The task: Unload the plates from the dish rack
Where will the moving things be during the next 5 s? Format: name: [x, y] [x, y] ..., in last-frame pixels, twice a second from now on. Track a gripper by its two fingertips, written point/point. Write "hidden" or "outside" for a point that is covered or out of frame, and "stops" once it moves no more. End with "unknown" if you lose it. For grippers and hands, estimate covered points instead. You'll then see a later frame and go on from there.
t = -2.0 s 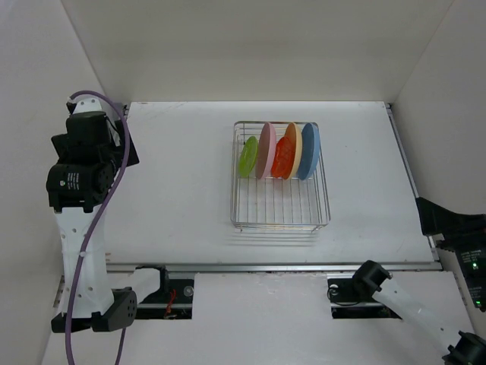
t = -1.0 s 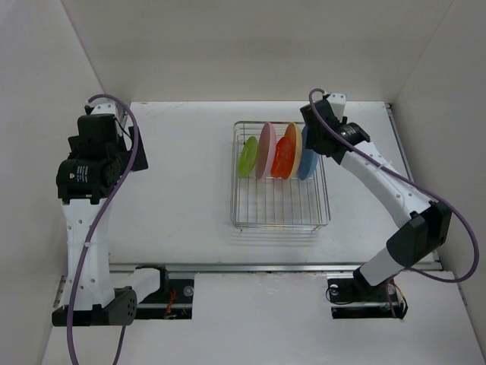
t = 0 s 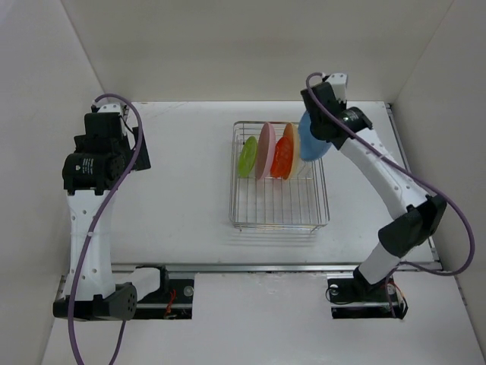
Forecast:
blue plate: [315, 134] [250, 153] [191, 175] [186, 176] [185, 180] [184, 187] stops
yellow plate: [291, 151] [291, 151] [291, 151] [291, 151] [291, 151] [291, 151] [294, 151] [298, 106] [251, 134] [190, 172] [188, 180]
robot's left gripper: [101, 167]/[139, 160] [134, 153]/[168, 154] [147, 168]/[177, 170] [157, 181]/[159, 181] [156, 179]/[158, 179] [155, 191]/[160, 190] [140, 187]/[164, 184] [132, 167]/[162, 168] [150, 159]/[179, 164] [152, 173]/[171, 175] [151, 180]/[153, 180]
robot's right gripper: [337, 124]/[339, 124] [333, 109]/[334, 109] [217, 157]/[218, 156] [213, 162]/[213, 162] [226, 142]/[251, 138] [283, 131]/[305, 134] [305, 144]/[305, 144] [334, 106]/[334, 106] [269, 134]/[269, 134] [217, 155]/[217, 155] [203, 163]/[221, 155]

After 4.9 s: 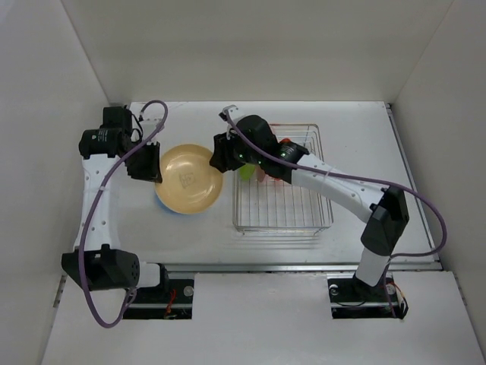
yellow plate: [188, 179] [185, 183] [187, 189] stops
small orange plate: [283, 159] [283, 159] [283, 159] [283, 159] [283, 157] [289, 134] [246, 150] [198, 178] [191, 165] [176, 148] [152, 151]
robot's left gripper: [159, 180]/[161, 180] [156, 182]/[158, 182] [149, 193]/[169, 190] [137, 178]/[160, 175] [129, 181]/[155, 179] [137, 182]/[164, 181] [159, 177]/[183, 180] [171, 181]/[180, 181] [175, 178]/[177, 178] [153, 146]/[154, 145] [140, 162]/[141, 160]
robot's right gripper: [210, 163]/[219, 158] [213, 153]/[235, 146] [251, 141]/[279, 140] [284, 145]/[305, 149] [288, 159]/[290, 160] [307, 127]/[310, 128] [232, 152]/[234, 152] [201, 175]/[202, 174] [197, 171]/[204, 165] [221, 149]/[242, 143] [241, 160]/[263, 154]

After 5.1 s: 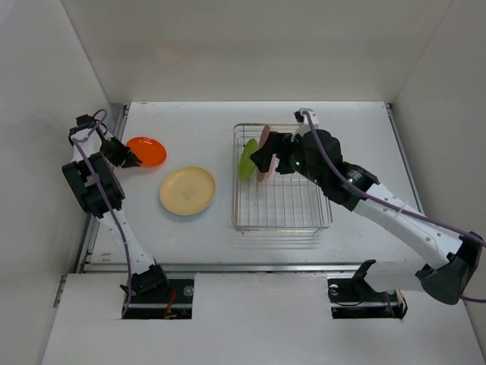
pink plate: [267, 154] [267, 154] [268, 154] [244, 136] [197, 158] [186, 183] [186, 191] stops
small green plate: [248, 159] [248, 159] [249, 160] [252, 162] [254, 163] [254, 163] [254, 163] [254, 163] [253, 160] [250, 137] [202, 183]
robot's left gripper: [140, 164]/[141, 162] [135, 181]/[146, 165] [118, 174]/[137, 154] [122, 181]/[143, 163] [101, 180]/[127, 162] [98, 183]/[126, 166] [100, 182]/[128, 165] [113, 179]/[141, 167] [120, 180]/[149, 172] [132, 180]/[159, 175] [165, 176]/[187, 181]
robot's right gripper: [252, 155]/[276, 154] [263, 147]/[290, 151] [282, 150]/[284, 151] [300, 116]/[303, 117] [211, 138]/[213, 137] [196, 171]/[202, 169] [198, 173]/[217, 167] [246, 126]/[270, 126] [261, 158]/[263, 158] [272, 128]/[274, 128] [209, 173]/[211, 173]

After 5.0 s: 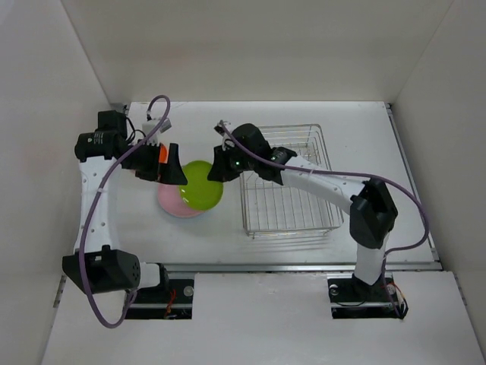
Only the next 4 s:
small green plate: [200, 185] [194, 185] [182, 169] [146, 148] [143, 152] [147, 154] stops
robot's left gripper: [165, 177]/[187, 182] [174, 184]/[182, 185] [169, 178]/[171, 178] [135, 156]/[136, 154] [133, 164]/[138, 158] [128, 174]/[142, 164] [89, 161]/[114, 150] [56, 205]/[87, 182] unknown
robot's right gripper: [209, 176]/[210, 176] [199, 177]/[200, 176] [198, 169]/[212, 162] [225, 137]/[244, 132] [238, 148]/[258, 144] [245, 150]/[265, 145] [290, 156]/[316, 155] [361, 177]/[382, 185] unknown

